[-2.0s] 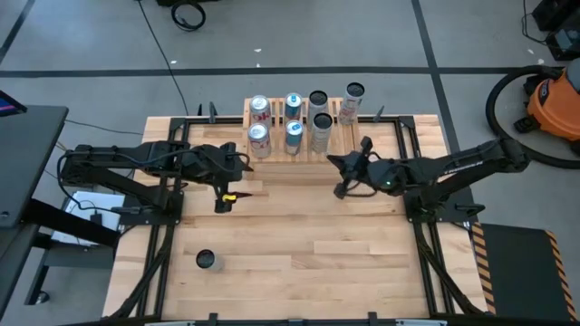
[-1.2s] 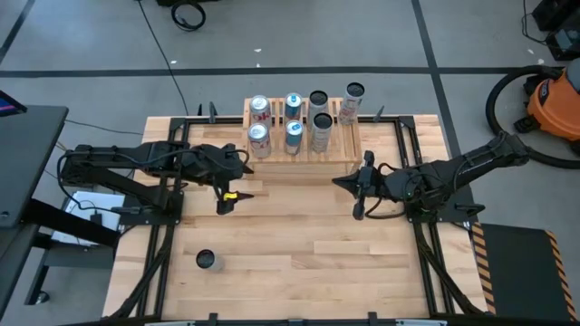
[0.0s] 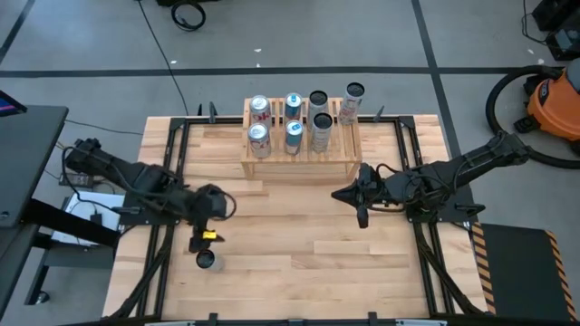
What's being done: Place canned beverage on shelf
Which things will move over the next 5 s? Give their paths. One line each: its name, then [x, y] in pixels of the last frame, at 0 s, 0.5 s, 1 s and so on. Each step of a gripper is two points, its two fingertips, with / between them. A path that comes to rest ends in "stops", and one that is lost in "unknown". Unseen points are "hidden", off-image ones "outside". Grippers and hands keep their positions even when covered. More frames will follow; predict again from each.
robot's left gripper: [226, 219]/[224, 241] [216, 237]/[219, 258] [201, 233]/[213, 250] [205, 245]/[218, 261] [213, 252]/[223, 270] [208, 258]/[217, 277] [201, 253]/[211, 273] [203, 260]/[213, 280] [201, 259]/[210, 279] [204, 257]/[213, 277] [205, 256]/[215, 276]
robot's right gripper: [332, 195]/[332, 195] [328, 200]/[328, 200] [327, 206]/[327, 206] [328, 208]/[328, 207] [328, 208]/[328, 208] [328, 211]/[328, 211] [328, 211]/[328, 211] [328, 211]/[328, 210] [327, 212]/[327, 212] [323, 218]/[323, 218] [323, 219]/[323, 219]

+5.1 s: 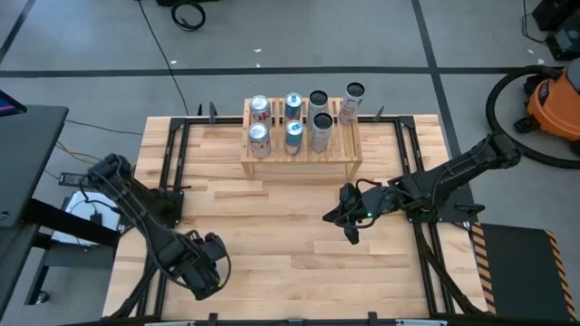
robot's left gripper: [206, 256]/[215, 276] [208, 259]/[213, 276] [217, 259]/[218, 278] [230, 248]/[226, 266] [240, 237]/[235, 255] [247, 230]/[240, 247] [249, 224]/[242, 241] [249, 224]/[242, 241] [248, 225]/[241, 242] [248, 226]/[240, 243] [256, 227]/[246, 242]
robot's right gripper: [323, 219]/[323, 219] [322, 219]/[322, 219] [322, 222]/[322, 222] [321, 226]/[321, 224] [321, 230]/[320, 228] [320, 229]/[319, 227] [318, 231]/[316, 225] [316, 233]/[313, 218] [315, 230]/[312, 216] [318, 238]/[313, 221] [318, 238]/[311, 214]

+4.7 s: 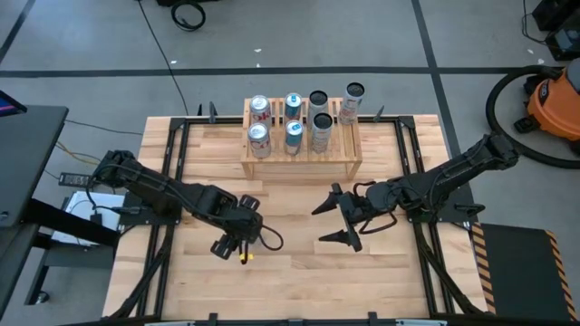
tall silver can with black top: hidden hidden [274, 228] [278, 219] [286, 217] [286, 217] [287, 216] [288, 212] [295, 204] [326, 158] [348, 147]
robot's left gripper: [251, 226]/[242, 242] [261, 229]/[250, 243] [274, 217]/[263, 231] [279, 209]/[267, 223] [284, 209]/[271, 222] [285, 206]/[272, 219] [286, 205]/[273, 220] [285, 197]/[272, 214] [282, 187]/[271, 206] [267, 185]/[257, 205] [263, 183]/[254, 203]
robot's right gripper: [319, 240]/[312, 216] [318, 238]/[311, 214] [320, 229]/[309, 205] [308, 213]/[304, 190] [299, 222]/[294, 201] [290, 228]/[284, 208] [288, 224]/[284, 210] [288, 220]/[286, 206] [295, 213]/[295, 198] [323, 170]/[328, 153] [356, 145]/[364, 131]

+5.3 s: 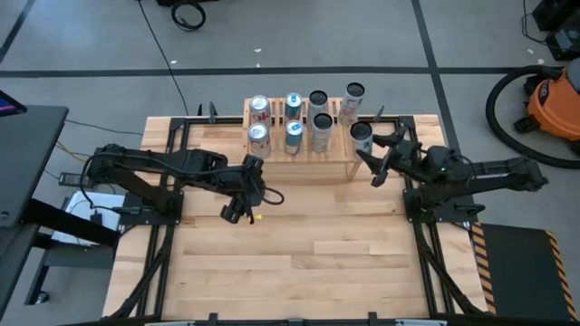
tall silver can with black top: [362, 140] [364, 140] [362, 139] [353, 135] stops
robot's left gripper: [264, 183]/[255, 203] [264, 183]/[256, 203] [264, 183]/[256, 203] [264, 183]/[256, 203] [264, 183]/[256, 203] [264, 183]/[256, 203] [264, 183]/[256, 203] [264, 183]/[256, 203] [264, 183]/[256, 203] [264, 179]/[257, 199] [259, 169]/[253, 190]
robot's right gripper: [357, 149]/[364, 135] [360, 148]/[366, 135] [355, 144]/[362, 131] [349, 139]/[356, 127] [345, 139]/[351, 128] [344, 141]/[352, 126] [346, 141]/[355, 124] [354, 138]/[364, 119] [362, 139]/[371, 118] [362, 141]/[372, 118] [355, 139]/[367, 114]

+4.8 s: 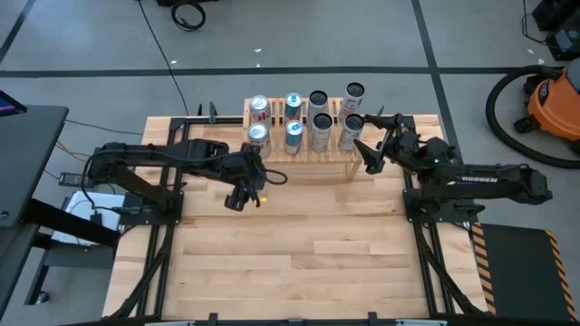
robot's left gripper: [263, 171]/[257, 192] [258, 170]/[252, 190] [258, 170]/[252, 190] [258, 170]/[252, 190] [258, 170]/[252, 190] [258, 170]/[251, 190] [258, 170]/[251, 190] [258, 170]/[251, 190] [258, 170]/[251, 190] [258, 170]/[251, 190] [249, 169]/[242, 189]
robot's right gripper: [354, 139]/[364, 115] [350, 137]/[366, 115] [345, 139]/[364, 120] [340, 136]/[361, 120] [344, 132]/[362, 119] [347, 133]/[359, 123] [347, 131]/[358, 120] [344, 135]/[354, 121] [345, 135]/[359, 119] [352, 131]/[366, 115] [371, 135]/[379, 117]

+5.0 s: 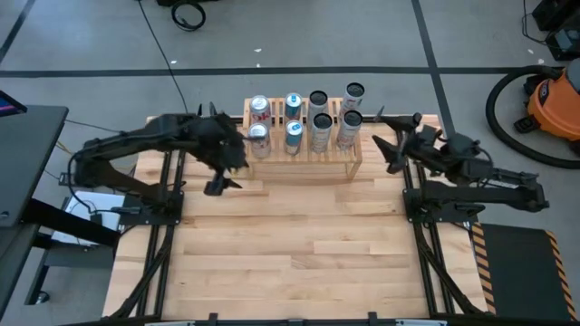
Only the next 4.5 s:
robot's left gripper: [249, 169]/[242, 189] [236, 164]/[228, 185] [205, 156]/[197, 181] [216, 166]/[212, 187] [227, 170]/[224, 190] [233, 186]/[230, 206] [233, 198]/[229, 217] [233, 202]/[228, 221] stops
robot's right gripper: [371, 135]/[379, 117] [388, 148]/[390, 128] [394, 153]/[394, 134] [390, 168]/[385, 150] [377, 178]/[372, 159] [371, 184]/[366, 165] [370, 188]/[364, 169] stops

